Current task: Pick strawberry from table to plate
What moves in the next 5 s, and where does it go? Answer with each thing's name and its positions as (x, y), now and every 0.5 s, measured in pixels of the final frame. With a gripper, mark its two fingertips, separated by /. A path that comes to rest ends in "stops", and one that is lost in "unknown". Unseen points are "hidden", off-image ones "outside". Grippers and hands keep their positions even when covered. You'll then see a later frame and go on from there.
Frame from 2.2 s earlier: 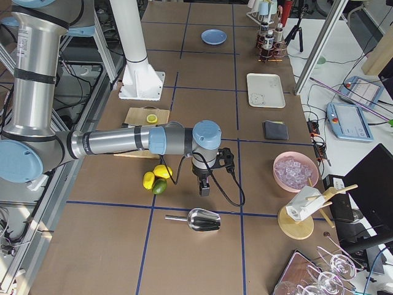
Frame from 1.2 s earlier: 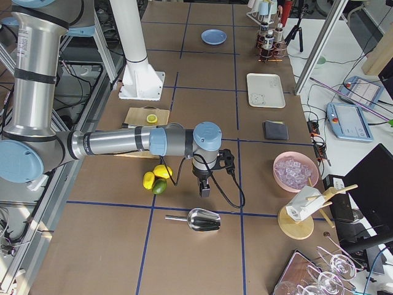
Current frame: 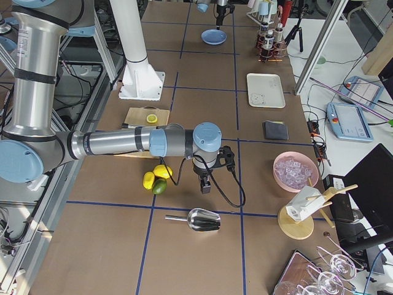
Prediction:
blue plate: (214, 37) (214, 38) (215, 38) (214, 48) (211, 62) (208, 75) (205, 86) stops
robot's left gripper: (220, 27)/(217, 32) (219, 31)/(216, 35) (218, 35)/(217, 35) (218, 38)/(218, 38) (206, 64)/(206, 64) (200, 79)/(200, 79) (203, 80)/(203, 80) (203, 80)/(203, 80) (202, 75)/(204, 78) stops
robot's right gripper: (199, 169)/(203, 189) (199, 168)/(203, 189) (199, 168)/(203, 189) (199, 168)/(204, 188) (199, 165)/(204, 185) (197, 165)/(202, 185) (197, 164)/(202, 184) (196, 162)/(201, 182) (199, 161)/(202, 178) (206, 158)/(206, 174) (205, 159)/(205, 173)

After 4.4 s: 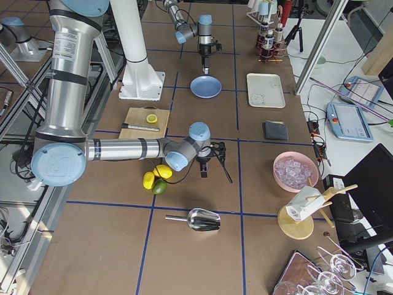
red strawberry: hidden hidden hidden (208, 149) (212, 113) (213, 96) (211, 92) (209, 88) hidden hidden hidden
robot's left gripper: (204, 73)/(205, 76) (204, 73)/(205, 76) (204, 73)/(205, 75) (203, 71)/(205, 73) (202, 64)/(203, 66) (206, 57)/(208, 59) (207, 55)/(209, 57) (207, 56)/(209, 57) (207, 56)/(209, 57) (207, 55)/(209, 56) (213, 44)/(210, 48)
robot's right gripper: (205, 159)/(205, 175) (205, 159)/(205, 173) (203, 164)/(203, 171) (207, 146)/(206, 152) (214, 109)/(212, 114) (213, 87)/(210, 91) (211, 84)/(208, 87) (209, 86)/(206, 89) (210, 84)/(204, 91) (210, 82)/(202, 92) (206, 108)/(201, 120)

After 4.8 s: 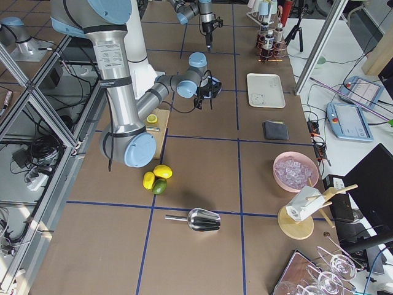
robot's left gripper: (210, 50)/(209, 53) (218, 30)/(213, 34) (225, 5)/(218, 10) outside outside/(213, 0) stops
robot's right gripper: (207, 97)/(200, 108) (206, 131)/(204, 146) (209, 161)/(210, 179) (205, 174)/(208, 194) (203, 176)/(205, 196) (202, 176)/(205, 196) (203, 173)/(206, 194) stops

